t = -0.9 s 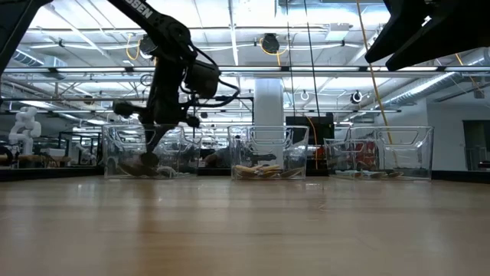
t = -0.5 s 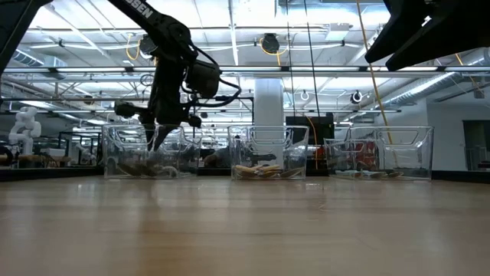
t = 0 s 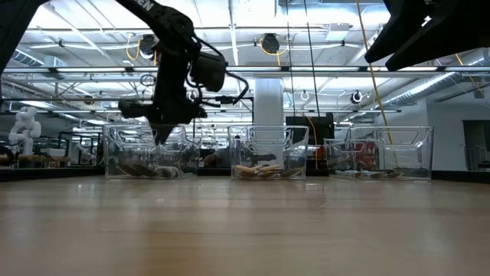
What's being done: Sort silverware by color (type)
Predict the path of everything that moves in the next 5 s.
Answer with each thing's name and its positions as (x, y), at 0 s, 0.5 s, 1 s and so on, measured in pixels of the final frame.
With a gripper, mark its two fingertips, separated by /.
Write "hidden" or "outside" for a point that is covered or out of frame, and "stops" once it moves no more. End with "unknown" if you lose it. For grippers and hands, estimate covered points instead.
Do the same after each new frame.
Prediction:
robot's left gripper: (157, 145)/(153, 145) (194, 113)/(194, 113) (230, 85)/(230, 85) (299, 91)/(299, 91) (290, 101)/(290, 101) (261, 114)/(261, 114) (227, 107)/(227, 107) (191, 113)/(191, 113) (152, 115)/(152, 115) (142, 102)/(142, 102) (123, 89)/(123, 89)
robot's right gripper: (385, 76)/(366, 68) (384, 58)/(367, 52) (405, 47)/(404, 47) (421, 63)/(421, 63) (430, 53)/(430, 53) (423, 68)/(423, 68) (409, 87)/(409, 87) (408, 89)/(408, 89) (408, 110)/(408, 110) (396, 96)/(396, 96) (408, 79)/(408, 79)

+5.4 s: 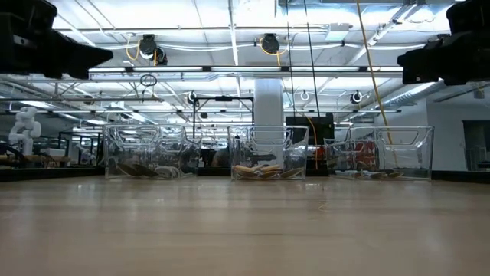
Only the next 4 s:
robot's left gripper: (112, 56)/(112, 56) (114, 63)/(114, 63) (116, 67)/(116, 67) stops
robot's right gripper: (401, 84)/(401, 84) (396, 81)/(395, 81) (387, 86)/(387, 86) (393, 94)/(392, 94) stops

